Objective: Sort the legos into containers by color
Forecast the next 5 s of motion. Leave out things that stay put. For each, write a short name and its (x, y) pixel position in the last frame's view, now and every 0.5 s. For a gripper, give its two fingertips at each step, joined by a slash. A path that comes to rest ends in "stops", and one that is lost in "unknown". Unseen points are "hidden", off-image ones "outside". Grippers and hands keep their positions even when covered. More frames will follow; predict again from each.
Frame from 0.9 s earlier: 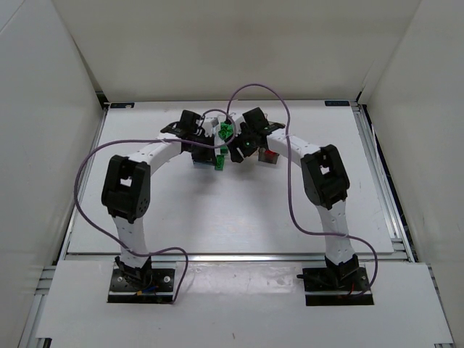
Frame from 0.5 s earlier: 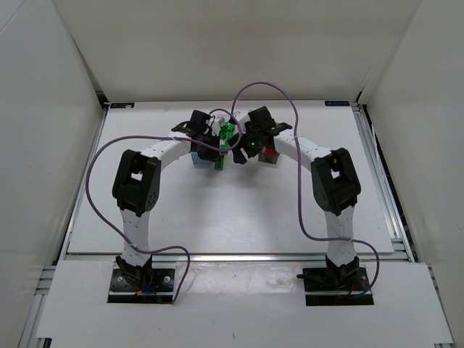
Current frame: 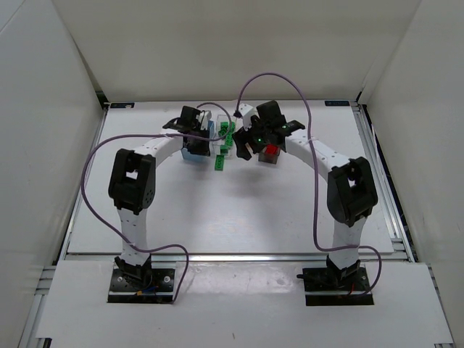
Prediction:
long green lego brick: (220, 162) (220, 162) (220, 162) (220, 162) (217, 161) hidden (230, 154) (227, 116) (230, 130) (229, 136) (229, 136)
robot's left gripper: (207, 155)/(210, 155) (218, 160)/(233, 162) (214, 162)/(229, 163) (213, 166)/(229, 167) (213, 163)/(220, 163) (216, 176)/(224, 178) (224, 162)/(232, 165) (221, 120)/(228, 121) (221, 132)/(228, 133) (216, 130)/(233, 132) (188, 113)/(209, 117)
robot's right gripper: (238, 155)/(251, 143) (254, 143)/(269, 131) (260, 144)/(276, 133) (265, 143)/(281, 132) (265, 143)/(281, 133) (264, 143)/(280, 133) (263, 136)/(278, 126) (263, 135)/(279, 124) (264, 135)/(280, 124) (264, 138)/(279, 126) (284, 137)/(301, 128)

